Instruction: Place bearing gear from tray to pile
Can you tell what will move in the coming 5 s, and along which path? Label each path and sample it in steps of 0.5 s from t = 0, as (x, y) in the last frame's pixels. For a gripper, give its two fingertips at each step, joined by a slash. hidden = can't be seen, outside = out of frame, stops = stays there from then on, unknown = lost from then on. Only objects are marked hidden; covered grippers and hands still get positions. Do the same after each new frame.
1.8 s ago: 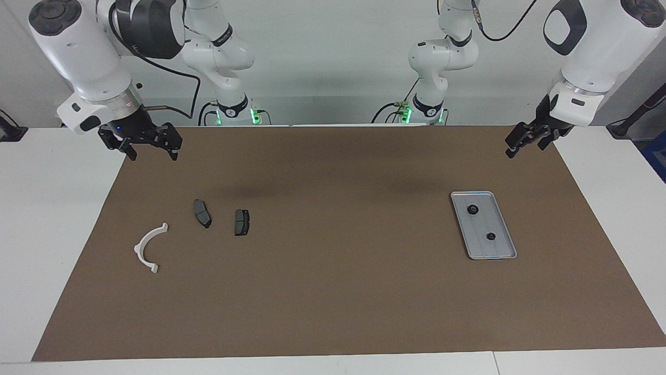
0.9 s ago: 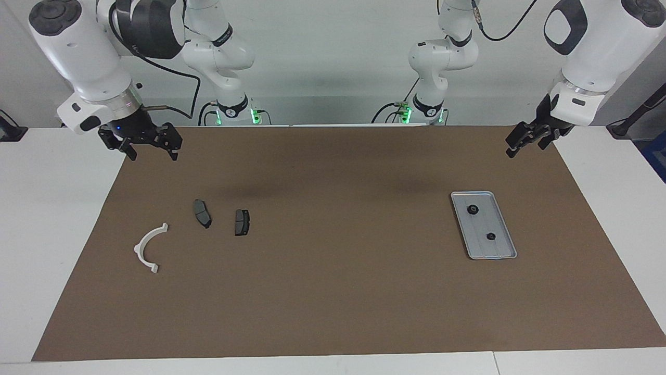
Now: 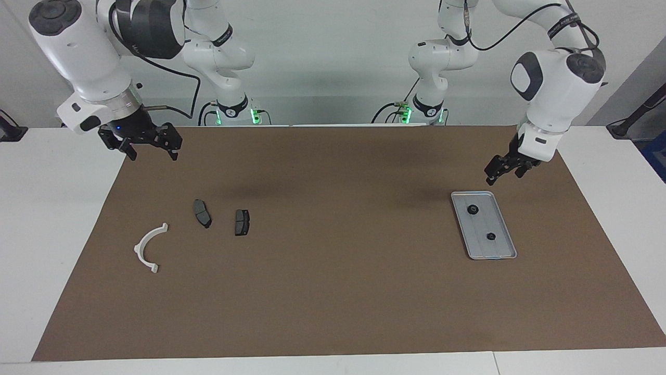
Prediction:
larger black bearing gear: (472, 209) (472, 209) (472, 209) (472, 209) (472, 209) (472, 209) (472, 209) (472, 212) (428, 212) (358, 219) (349, 222)
robot's left gripper: (491, 184)/(517, 177) (473, 204)/(498, 197) (471, 213)/(494, 206) (465, 215)/(487, 208) (465, 214)/(483, 209) (465, 214)/(481, 209) (468, 213)/(476, 211) (473, 216)/(482, 213) (418, 215)/(426, 210) (351, 222)/(359, 217) (347, 227)/(356, 222)

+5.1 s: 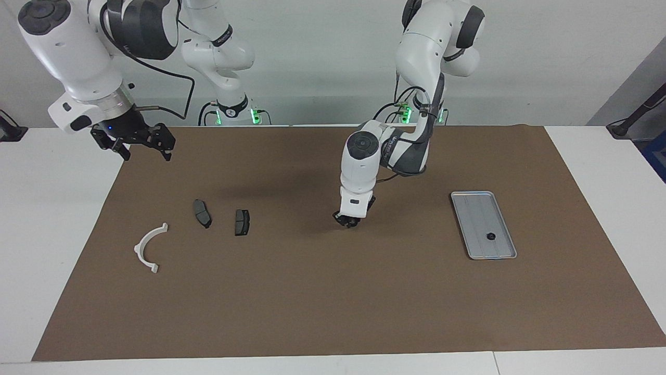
robot's left gripper: (347, 227)/(355, 222) (346, 226)/(354, 221) (345, 229)/(355, 222) (394, 228)/(413, 212) (454, 220)/(478, 205) (492, 228)/(513, 220) (502, 234)/(516, 230) (497, 242)/(508, 239) (493, 242)/(506, 239) (492, 242)/(505, 239) (490, 242)/(500, 239)
robot's right gripper: (129, 157)/(167, 158) (130, 159)/(168, 159) (130, 159)/(168, 160) (129, 159)/(167, 159) (128, 161)/(166, 161) (153, 187)/(189, 184) (217, 211)/(251, 208) (288, 208)/(318, 209) (317, 210)/(345, 214) (339, 212)/(368, 215) (344, 219)/(374, 220)

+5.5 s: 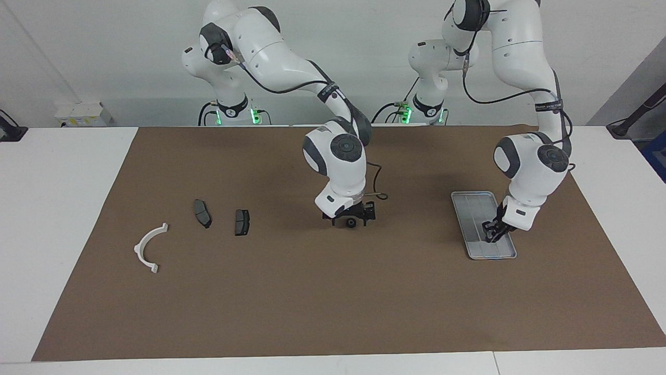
larger black bearing gear: (351, 223) (351, 223) (351, 223) (351, 223) (351, 221) (347, 222) (318, 231) (264, 245) (222, 248) (191, 244) (180, 244)
smaller black bearing gear: (491, 236) (491, 236) (487, 235) (481, 233) (476, 227) (475, 227) (471, 227) (466, 226) (448, 224) (417, 220) (367, 224)
robot's left gripper: (490, 241)/(498, 239) (491, 241)/(498, 240) (488, 239)/(494, 236) (477, 234)/(483, 231) (475, 230)/(480, 227) (474, 230)/(479, 227) (470, 230)/(475, 227) (464, 230)/(470, 227) (452, 229)/(458, 226) (408, 223)/(414, 220) (335, 226)/(342, 223)
robot's right gripper: (335, 224)/(363, 225) (334, 222)/(362, 223) (338, 221)/(365, 221) (338, 222)/(363, 222) (346, 222)/(356, 223) (343, 223)/(354, 223) (310, 234)/(321, 233) (249, 251)/(260, 248) (199, 250)/(210, 247) (173, 242)/(185, 240) (175, 247)/(186, 244)

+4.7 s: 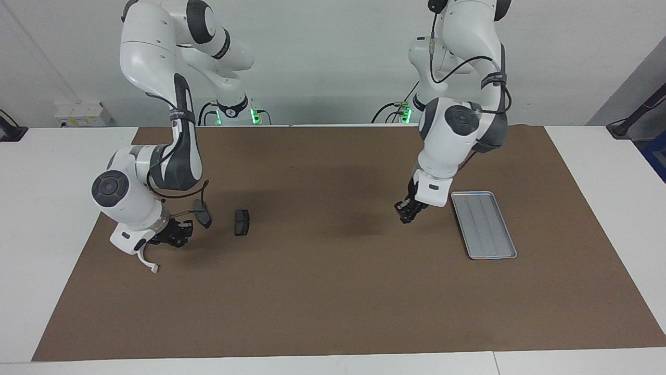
smaller black bearing gear: (405, 219) (342, 228) (336, 230) stops
robot's left gripper: (373, 223)/(379, 219) (332, 232)/(338, 229) (331, 234)/(337, 230) (331, 233)/(337, 230) (330, 238)/(349, 226) (406, 241)/(426, 221) (496, 201)/(519, 184) (526, 154)/(552, 141) (513, 142)/(541, 132) (510, 141)/(538, 131) (511, 150)/(538, 141)
robot's right gripper: (173, 246)/(184, 243) (176, 248)/(187, 245) (173, 247)/(190, 244) (164, 241)/(195, 234) (169, 225)/(202, 219) (199, 215)/(233, 213) (255, 204)/(287, 206) (306, 200)/(334, 198) (325, 213)/(351, 210) (320, 222)/(346, 219) (315, 226)/(342, 223)

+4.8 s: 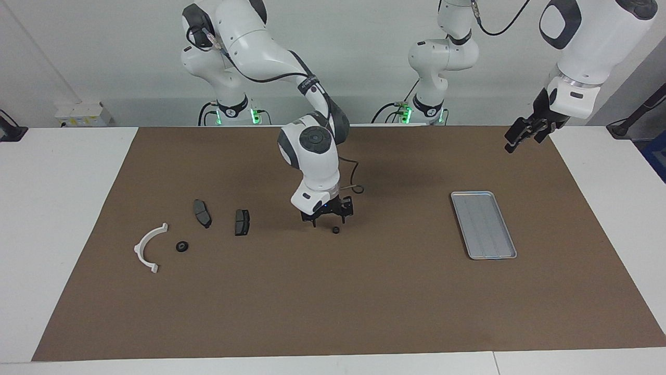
smaller black bearing gear: (336, 230) (336, 230) (336, 230) (336, 230) (336, 230) (336, 230) (334, 231) (316, 237) (271, 247) (233, 246) (214, 243)
robot's right gripper: (316, 225)/(342, 222) (319, 227)/(345, 224) (321, 230)/(347, 227) (323, 232)/(348, 228) (327, 231)/(349, 228) (328, 233)/(345, 231) (332, 233)/(340, 232) (316, 238)/(323, 237) (263, 252)/(271, 250) (227, 251)/(235, 248) (206, 244)/(214, 242)

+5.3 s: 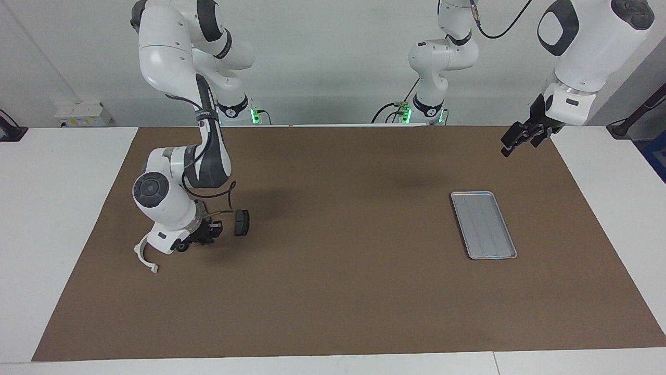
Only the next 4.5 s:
robot's left gripper: (507, 153)/(534, 144) (507, 153)/(534, 144) (507, 153)/(534, 144) (507, 153)/(534, 144) (419, 139)/(453, 141) (362, 115)/(394, 122) (399, 130)/(433, 134) (427, 139)/(461, 139) (425, 138)/(459, 139) (458, 144)/(493, 145)
robot's right gripper: (203, 243)/(211, 241) (205, 242)/(213, 240) (196, 243)/(220, 237) (180, 234)/(212, 228) (154, 221)/(189, 215) (130, 202)/(167, 197) (127, 196)/(165, 191) (139, 197)/(177, 191) (154, 188)/(193, 181) (138, 164)/(177, 160)

